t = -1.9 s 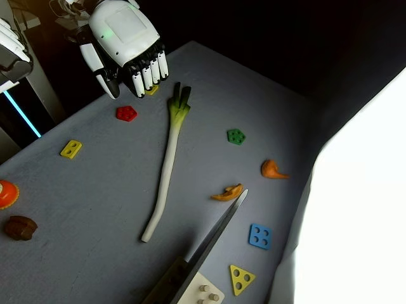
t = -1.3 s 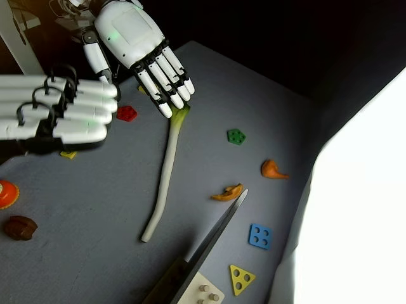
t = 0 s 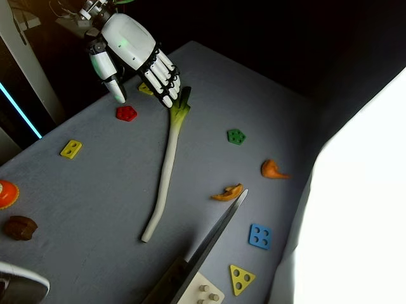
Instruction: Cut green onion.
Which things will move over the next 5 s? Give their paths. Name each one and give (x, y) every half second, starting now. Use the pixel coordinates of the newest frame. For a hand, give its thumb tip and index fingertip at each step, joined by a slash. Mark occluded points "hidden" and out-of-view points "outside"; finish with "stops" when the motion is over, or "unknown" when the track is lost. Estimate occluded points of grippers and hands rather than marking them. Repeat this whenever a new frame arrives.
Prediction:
left robot hand: (49, 286)/(108, 303) outside (57, 303)/(95, 303) (73, 303)/(108, 303) (88, 303)/(127, 303) (102, 303)/(141, 303) (105, 303)/(143, 303) (106, 303)/(141, 303) (107, 303)/(137, 303) stops
right robot hand: (123, 103)/(170, 107) (121, 101)/(167, 110) (123, 108)/(169, 116) (125, 113)/(169, 122) (126, 115)/(168, 125) (125, 118)/(167, 128) (126, 118)/(169, 127) (127, 118)/(171, 125) (126, 120)/(170, 128) (125, 121)/(166, 131) (129, 121)/(168, 132)

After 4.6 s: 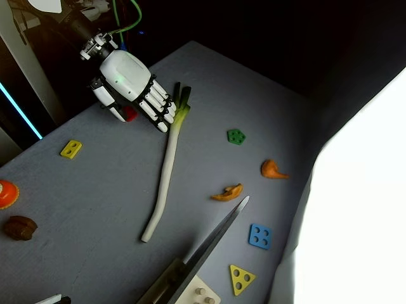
kitchen knife with orange handle: (195, 265) (194, 261) (193, 256) (172, 233) (138, 198) (131, 191) (131, 185) (138, 187) (142, 191) (142, 192) (135, 206)
left robot hand: (107, 303)/(136, 303) (106, 303)/(135, 303) (105, 303)/(134, 303) (98, 282)/(129, 288) (88, 245)/(123, 260) (82, 229)/(115, 254) (95, 203)/(123, 229) (111, 198)/(135, 221) (119, 201)/(141, 223) (118, 203)/(141, 224) (108, 215)/(132, 238)
right robot hand: (125, 121)/(166, 132) (130, 121)/(169, 132) (135, 122)/(172, 132) (136, 122)/(173, 132) (135, 121)/(171, 131) (133, 121)/(170, 131) (131, 123)/(171, 131) stops

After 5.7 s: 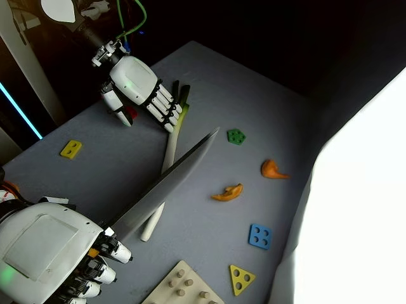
kitchen knife with orange handle: (124, 225) (126, 222) (132, 227) (162, 253) (186, 257) (192, 260) (196, 261) (193, 261) (190, 259) stops
left robot hand: (94, 228)/(119, 258) (82, 249)/(113, 280) (74, 275)/(109, 298) (84, 303)/(117, 303) (98, 303)/(129, 303) (101, 303)/(133, 303) outside outside (114, 303)/(142, 303) (123, 303)/(149, 303) (127, 303)/(152, 303)
right robot hand: (130, 125)/(172, 132) (130, 125)/(172, 132) (130, 125)/(172, 132) (129, 126)/(172, 132) (132, 127)/(174, 134) (134, 128)/(178, 138) (137, 128)/(181, 143) (145, 124)/(188, 143) (152, 121)/(194, 142) (151, 120)/(192, 142) (150, 120)/(190, 143)

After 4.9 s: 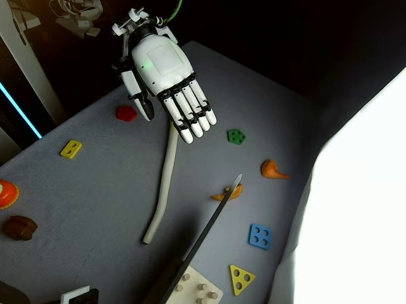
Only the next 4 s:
left robot hand: (127, 303)/(152, 303) (127, 303)/(152, 303) (125, 303)/(152, 303) (124, 303)/(152, 303) outside outside (63, 303)/(108, 303) (67, 247)/(99, 265) (73, 153)/(83, 200)
right robot hand: (150, 120)/(190, 143) (150, 120)/(190, 143) (149, 120)/(191, 143) (149, 120)/(191, 143) (150, 120)/(191, 143) (150, 120)/(192, 143) (149, 119)/(189, 143) (141, 119)/(178, 136) (129, 118)/(161, 126)

